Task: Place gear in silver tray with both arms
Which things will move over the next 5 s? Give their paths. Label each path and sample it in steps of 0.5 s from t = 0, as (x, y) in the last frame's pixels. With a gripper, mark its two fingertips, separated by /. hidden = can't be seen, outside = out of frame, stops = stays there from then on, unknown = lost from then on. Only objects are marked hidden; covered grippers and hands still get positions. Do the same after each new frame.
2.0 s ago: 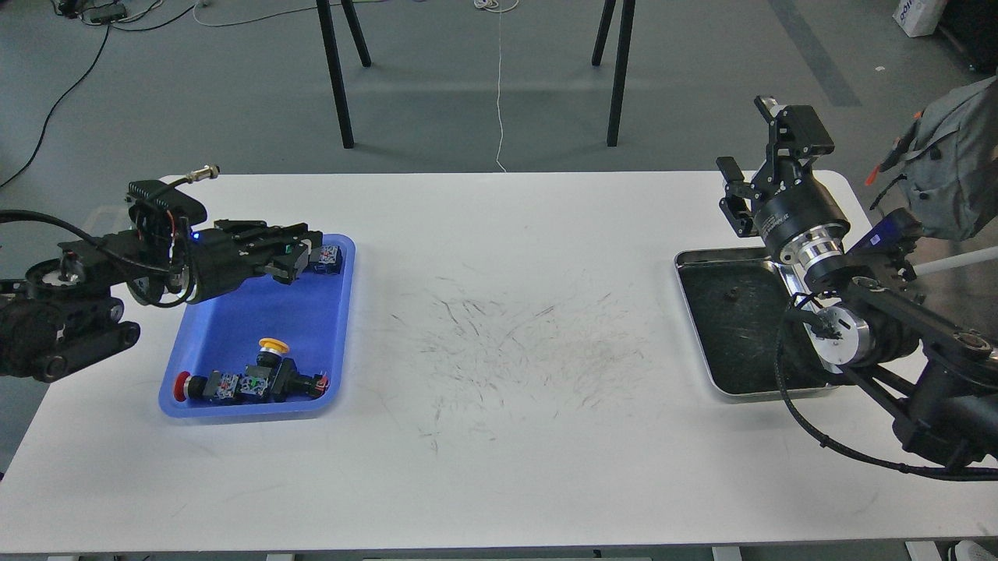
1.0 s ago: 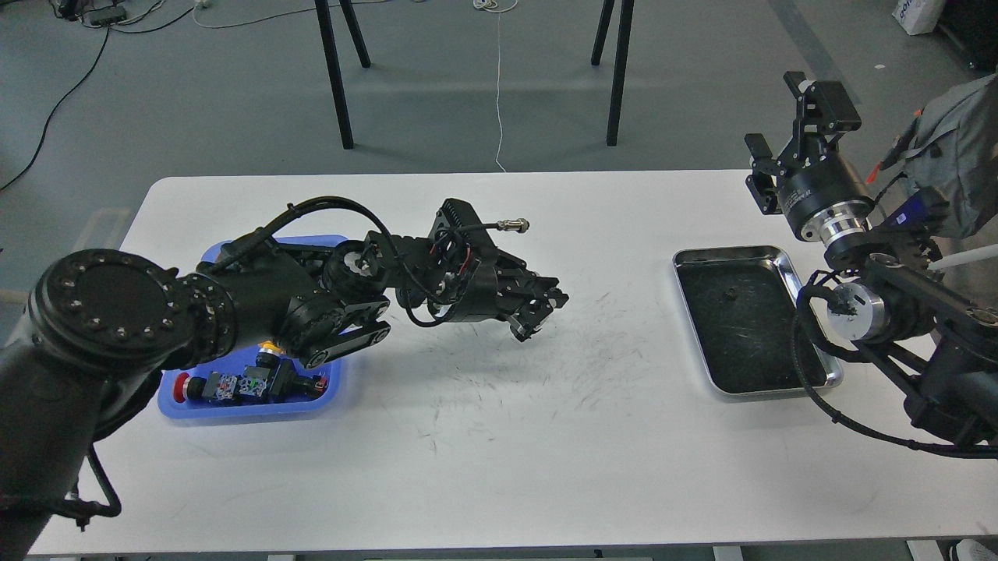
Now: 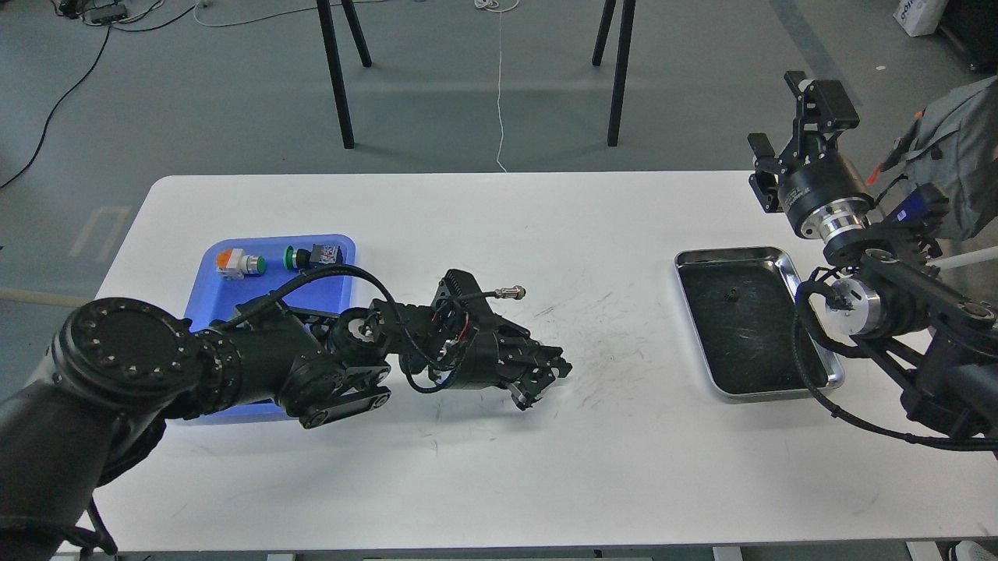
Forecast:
robot's left gripper: (564, 365)/(561, 361) (573, 363)/(566, 352) (581, 362)/(568, 342) (610, 302)/(584, 280) (558, 170)/(521, 174) (433, 68)/(415, 117) (358, 35)/(351, 93) (383, 83)/(375, 138) (376, 81)/(369, 136) (371, 80)/(366, 136) (355, 80)/(353, 137)
robot's right gripper: (789, 74)/(753, 131) (786, 75)/(751, 131) (772, 82)/(740, 138) (772, 74)/(740, 131) (775, 65)/(746, 126) (747, 60)/(733, 122) (685, 113)/(692, 162) (574, 270)/(613, 268) (586, 356)/(621, 323) (581, 378)/(608, 344) (572, 383)/(595, 354)

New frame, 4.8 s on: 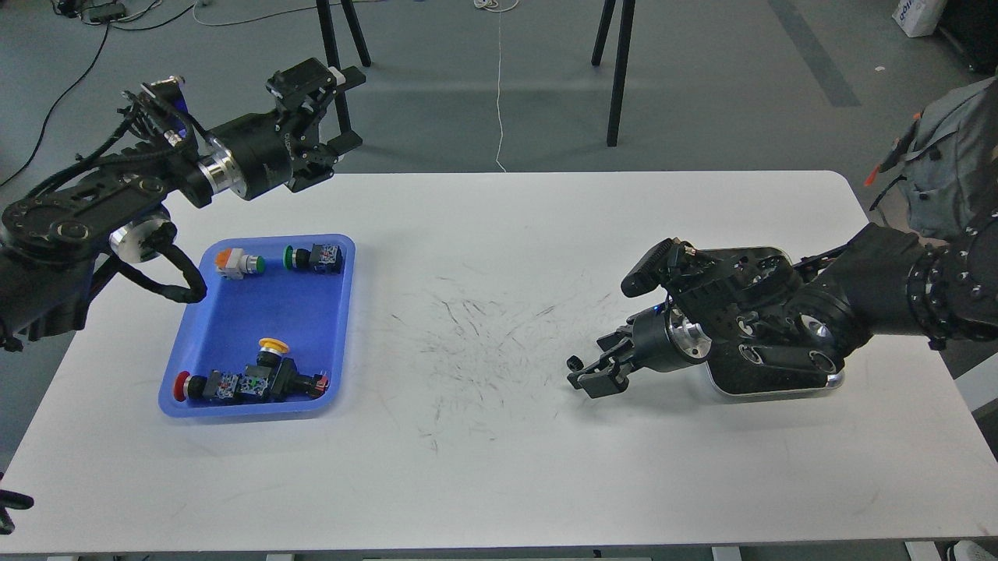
small black gear: (574, 363) (574, 363) (574, 363) (575, 360) (578, 353) (624, 285) (717, 253) (760, 299) (763, 336) (760, 344) (753, 347)
robot's left gripper: (356, 76)/(353, 134) (353, 87)/(351, 144) (346, 87)/(344, 144) (344, 89)/(342, 146) (344, 89)/(342, 146) (347, 97)/(344, 153) (357, 104)/(353, 160) (364, 106)/(361, 162) (358, 114)/(355, 169) stops
robot's right gripper: (577, 383)/(602, 352) (570, 379)/(590, 354) (569, 374)/(585, 354) (571, 371)/(581, 358) (578, 360)/(579, 359) (612, 281)/(612, 280) (733, 253)/(734, 253) (765, 292)/(766, 293) (757, 333)/(758, 334) (759, 331)/(775, 354) (771, 276)/(785, 310)

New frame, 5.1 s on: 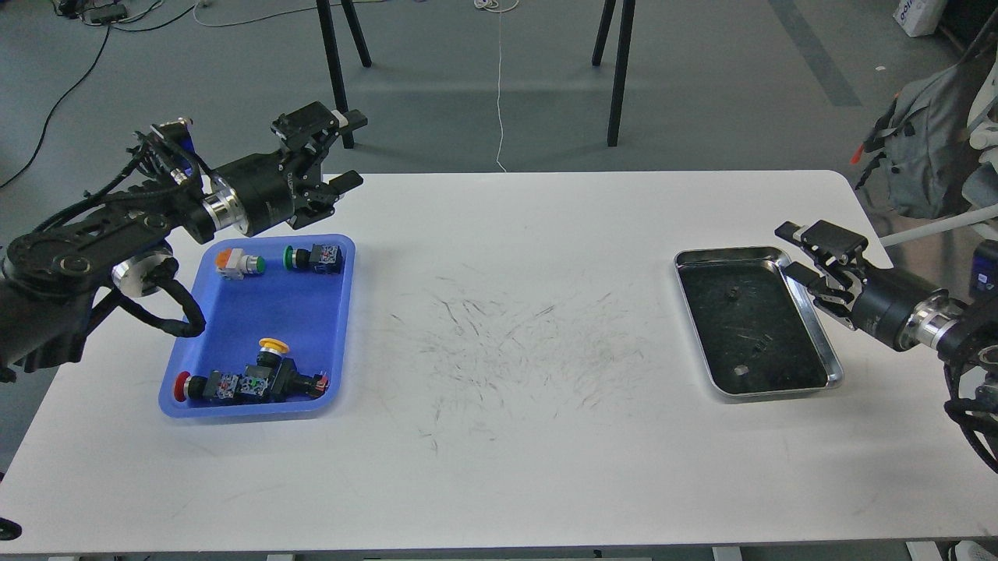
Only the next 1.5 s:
robot's left gripper: (358, 119)/(354, 173) (352, 113)/(355, 170) (334, 76)/(358, 139) (296, 51)/(331, 115)
robot's right gripper: (779, 233)/(787, 271) (820, 97)/(788, 154) (825, 99)/(778, 157) (811, 110)/(758, 166)

